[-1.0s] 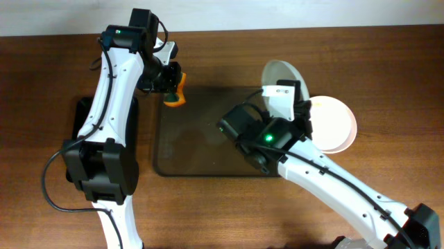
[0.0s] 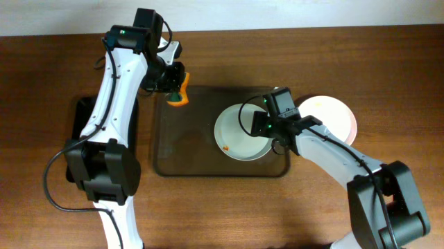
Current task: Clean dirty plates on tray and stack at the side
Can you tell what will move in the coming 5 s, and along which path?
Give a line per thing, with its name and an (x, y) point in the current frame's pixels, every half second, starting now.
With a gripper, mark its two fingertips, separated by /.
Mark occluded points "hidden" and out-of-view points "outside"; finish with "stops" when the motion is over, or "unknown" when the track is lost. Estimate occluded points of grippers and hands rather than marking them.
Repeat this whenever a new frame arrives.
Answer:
white plate: (243, 131) (238, 127) (229, 122) (227, 123) (226, 125) (228, 132) (231, 138) (248, 121) (258, 118) (310, 108) (325, 124)
orange and green sponge: (179, 91) (193, 103) (212, 120) (209, 109) (203, 96) (193, 100) (183, 104) (183, 104) (183, 104) (183, 104) (169, 107)
robot's left gripper: (179, 89)/(179, 89) (180, 88)/(180, 88) (211, 122)/(211, 122) (205, 121)/(205, 121) (195, 93)/(195, 93) (184, 98)/(184, 98) (184, 98)/(184, 98) (184, 98)/(184, 98) (184, 98)/(184, 98) (184, 98)/(184, 98) (169, 90)/(169, 90)
robot's right gripper: (254, 122)/(273, 125) (263, 128)/(263, 128) (256, 133)/(256, 133) (253, 134)/(253, 134) (253, 135)/(254, 135) (253, 136)/(254, 136) (260, 143)/(260, 143) (288, 111)/(288, 111) (292, 109)/(293, 109) (359, 122)/(359, 122) (323, 110)/(338, 116)

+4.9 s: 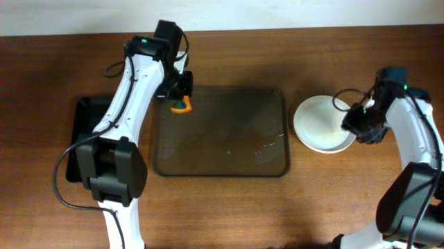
orange and green sponge: (181, 103) (123, 122) (123, 125) (124, 129) stops
robot's left gripper: (182, 97)/(182, 97) (121, 117)/(121, 117) (108, 130)/(135, 120) (104, 85)/(143, 74) (104, 85)/(143, 74) (104, 85)/(143, 74) (104, 85)/(143, 74) (104, 85)/(143, 74) (104, 85)/(143, 74) (80, 71)/(125, 61) (109, 155)/(148, 155)
robot's right gripper: (342, 128)/(354, 136) (278, 110)/(295, 113) (277, 110)/(296, 113) (291, 108)/(318, 111) (303, 110)/(334, 111) (300, 109)/(337, 109) (304, 105)/(344, 101) (304, 151)/(341, 143) (302, 155)/(337, 149) stops

